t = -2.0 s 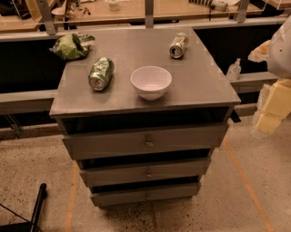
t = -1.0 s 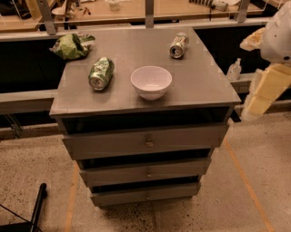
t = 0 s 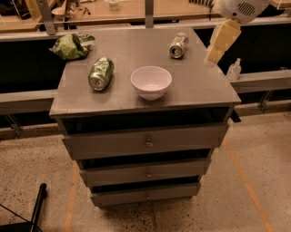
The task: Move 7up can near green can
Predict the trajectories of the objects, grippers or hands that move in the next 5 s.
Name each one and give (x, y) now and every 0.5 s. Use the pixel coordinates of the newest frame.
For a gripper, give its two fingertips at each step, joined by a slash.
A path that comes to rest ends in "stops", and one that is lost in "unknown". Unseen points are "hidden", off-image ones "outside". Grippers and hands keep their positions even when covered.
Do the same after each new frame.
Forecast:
robot gripper with yellow fingers: (209, 8)/(208, 65) (206, 7)/(209, 64) (195, 5)/(210, 61) (192, 2)/(209, 55) (186, 4)/(209, 52) (176, 15)/(212, 58) (170, 17)/(212, 56) (167, 20)/(212, 54) (168, 26)/(219, 50) (167, 28)/(216, 47) (166, 28)/(213, 44)

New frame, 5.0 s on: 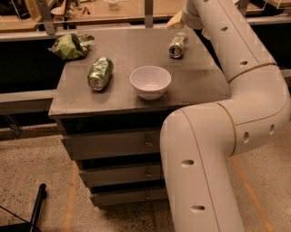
white and green 7up can: (179, 45) (179, 45) (179, 45) (179, 45) (179, 45) (179, 45) (180, 45) (179, 45) (175, 41) (170, 35) (165, 29)
robot gripper with yellow fingers: (166, 28)/(213, 44) (165, 30)/(212, 46) (168, 34)/(211, 48) (165, 38)/(206, 49) (161, 41)/(201, 51) (165, 48)/(194, 52) (170, 53)/(189, 53) (170, 52)/(188, 52) (166, 48)/(185, 48) (161, 43)/(180, 42) (156, 37)/(175, 36)

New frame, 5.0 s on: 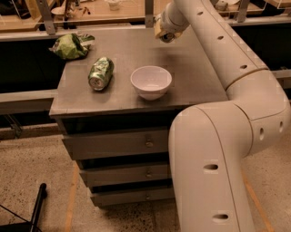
white and green 7up can: (165, 29) (152, 39) (142, 46) (135, 50) (129, 54) (127, 58) (124, 61) stops
robot gripper with yellow fingers: (156, 37)/(175, 36) (146, 47)/(161, 42) (137, 55)/(149, 48) (131, 59)/(141, 51) (126, 63)/(135, 54) (123, 68)/(132, 59) (120, 71)/(129, 62) (118, 71)/(127, 60) (116, 66)/(127, 52) (117, 59)/(129, 43) (123, 45)/(134, 30)

